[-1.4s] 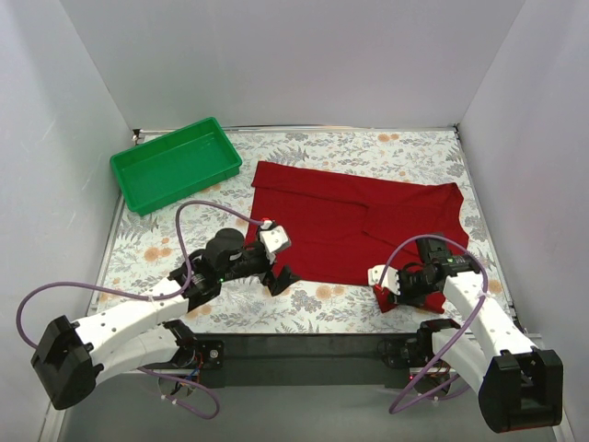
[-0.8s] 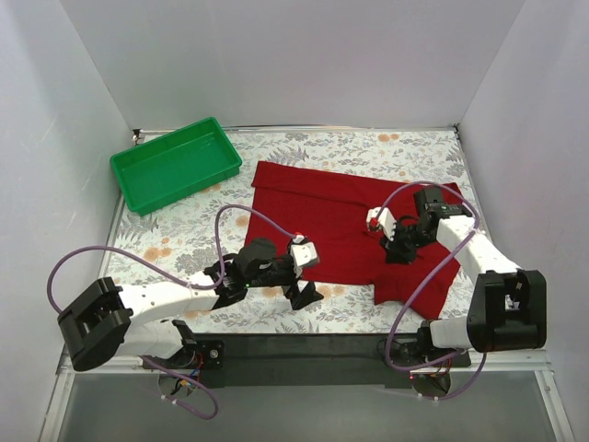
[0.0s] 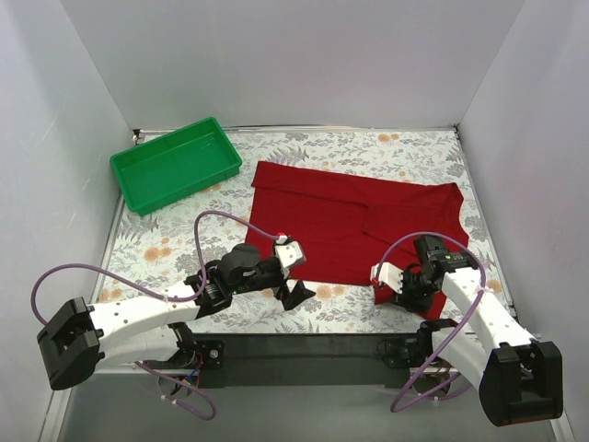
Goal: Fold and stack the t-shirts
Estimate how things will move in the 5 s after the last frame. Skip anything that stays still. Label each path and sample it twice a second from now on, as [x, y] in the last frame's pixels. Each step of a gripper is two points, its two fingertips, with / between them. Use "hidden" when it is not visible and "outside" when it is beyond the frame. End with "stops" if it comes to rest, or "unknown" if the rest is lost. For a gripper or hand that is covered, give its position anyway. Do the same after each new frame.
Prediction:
robot's left gripper: [303, 262]/[316, 293] [297, 261]/[311, 291] [296, 261]/[310, 292] [296, 262]/[310, 293] [297, 264]/[310, 295] [294, 264]/[307, 296] stops
robot's right gripper: [409, 310]/[410, 297] [413, 288]/[413, 286] [409, 272]/[410, 270] [409, 259]/[413, 252] [417, 244]/[424, 229] [427, 273]/[428, 255] [428, 263]/[428, 257] [428, 248]/[428, 246] [425, 265]/[425, 260] [423, 267]/[426, 258] [422, 262]/[426, 252]

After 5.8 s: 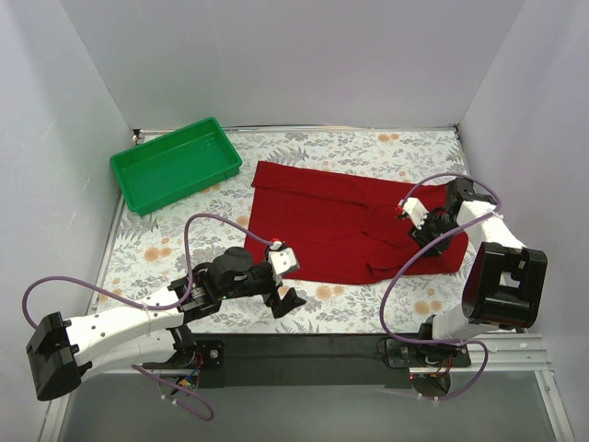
robot's left gripper: [295, 269]/[307, 301] [295, 270]/[307, 302] [296, 271]/[307, 303] [296, 271]/[307, 303] [294, 269]/[306, 300] [265, 249]/[293, 264] [233, 258]/[250, 249] [232, 279]/[247, 269] [241, 271]/[245, 268] [241, 262]/[244, 260] [240, 237]/[242, 235]
robot's right gripper: [423, 255]/[427, 247] [421, 255]/[426, 246] [421, 255]/[424, 250] [423, 252]/[424, 250] [426, 246]/[426, 244] [429, 245]/[430, 243] [436, 243]/[437, 242] [439, 244]/[440, 243] [439, 245]/[440, 243] [439, 243]/[440, 242] [458, 230]/[459, 228]

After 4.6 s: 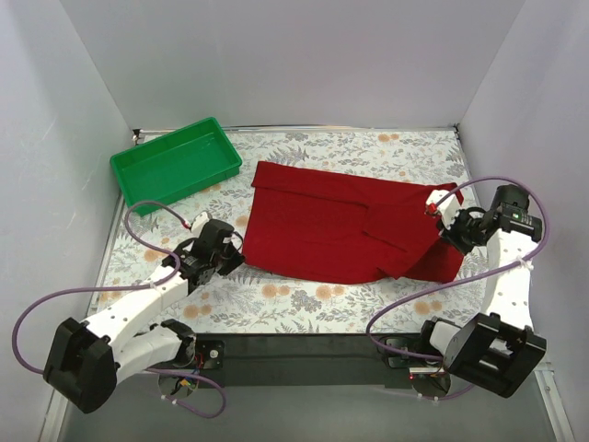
red t-shirt: [353, 227] [355, 219] [357, 213] [357, 214] [356, 216] [356, 214] stops
robot's left gripper: [241, 258]/[244, 256] [239, 235]/[242, 234] [236, 230]/[239, 228] [237, 231]/[239, 230] [243, 225]/[246, 223] [246, 215]/[248, 213] [246, 208]/[249, 206] [248, 205]/[250, 204] stops
robot's right gripper: [441, 239]/[442, 237] [462, 231]/[463, 229] [472, 222]/[473, 221] [466, 221]/[467, 219] [456, 218]/[458, 216] [456, 206]/[458, 204] [452, 199]/[454, 197] [452, 200]/[453, 198] [448, 196]/[450, 195] stops

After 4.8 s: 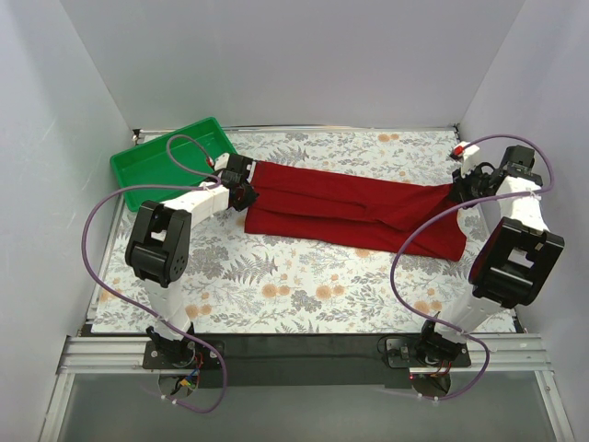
robot's left gripper: [248, 202]/[251, 201] [248, 202]/[251, 201] [248, 203]/[251, 201] [249, 203]/[251, 202] [249, 204]/[252, 202] [249, 203]/[252, 201] [250, 201]/[252, 199] [236, 189]/[257, 176] [228, 202]/[251, 193] [216, 210]/[243, 208] [220, 213]/[246, 213]
robot's right gripper: [447, 197]/[449, 196] [446, 196]/[447, 195] [441, 195]/[443, 194] [440, 193]/[441, 193] [439, 192]/[440, 191] [440, 191]/[441, 191] [440, 190]/[441, 190] [439, 190]/[440, 189] [437, 186]/[446, 186] [429, 189]/[435, 186] [407, 223]/[414, 219]

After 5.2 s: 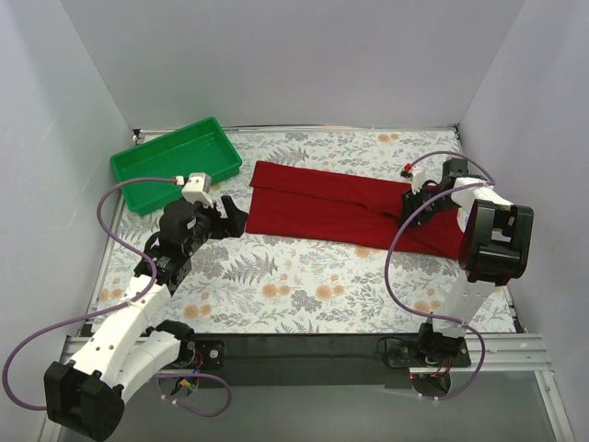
red t-shirt: [356, 211] [356, 211] [356, 211] [356, 211] [356, 211] [356, 211] [356, 211] [356, 211] [342, 226] [339, 232] [339, 232]
robot's left gripper: [220, 212]/[246, 213] [221, 213]/[247, 213] [221, 212]/[247, 213] [221, 212]/[247, 213] [223, 213]/[248, 214] [241, 238]/[264, 234] [244, 237]/[260, 227] [248, 228]/[250, 226] [241, 264]/[243, 262] [244, 284]/[259, 268] [233, 235]/[258, 231]
robot's right gripper: [398, 226]/[403, 222] [394, 224]/[401, 221] [396, 203]/[404, 200] [392, 184]/[401, 179] [408, 193]/[413, 190] [425, 211]/[437, 206] [426, 218]/[438, 214] [428, 215]/[440, 211] [429, 217]/[441, 212] [431, 220]/[446, 216] [443, 225]/[459, 222]

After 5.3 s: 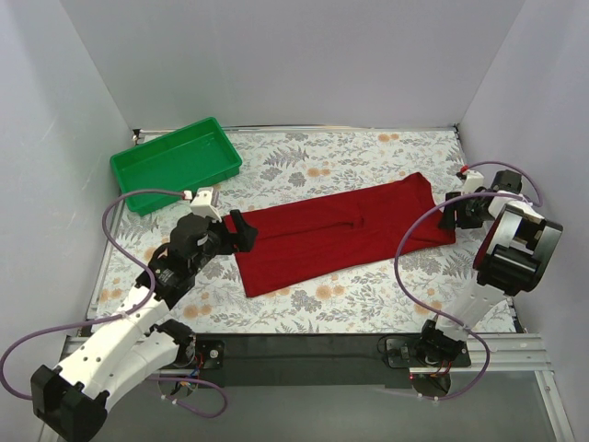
robot's left gripper: [229, 229]/[256, 229] [229, 227]/[256, 227] [241, 238]/[267, 238] [256, 266]/[276, 260] [262, 270]/[281, 263] [264, 269]/[282, 262] [260, 265]/[282, 259] [277, 195]/[300, 200] [298, 188]/[313, 199] [321, 187]/[334, 195] [332, 192]/[343, 200]
robot's right gripper: [440, 226]/[454, 225] [439, 219]/[452, 217] [435, 230]/[446, 228] [436, 233]/[440, 233] [440, 226]/[441, 226] [442, 227]/[445, 227] [452, 208]/[462, 206] [417, 212]/[427, 208] [421, 217]/[431, 214] [424, 204]/[434, 201] [424, 203]/[433, 201]

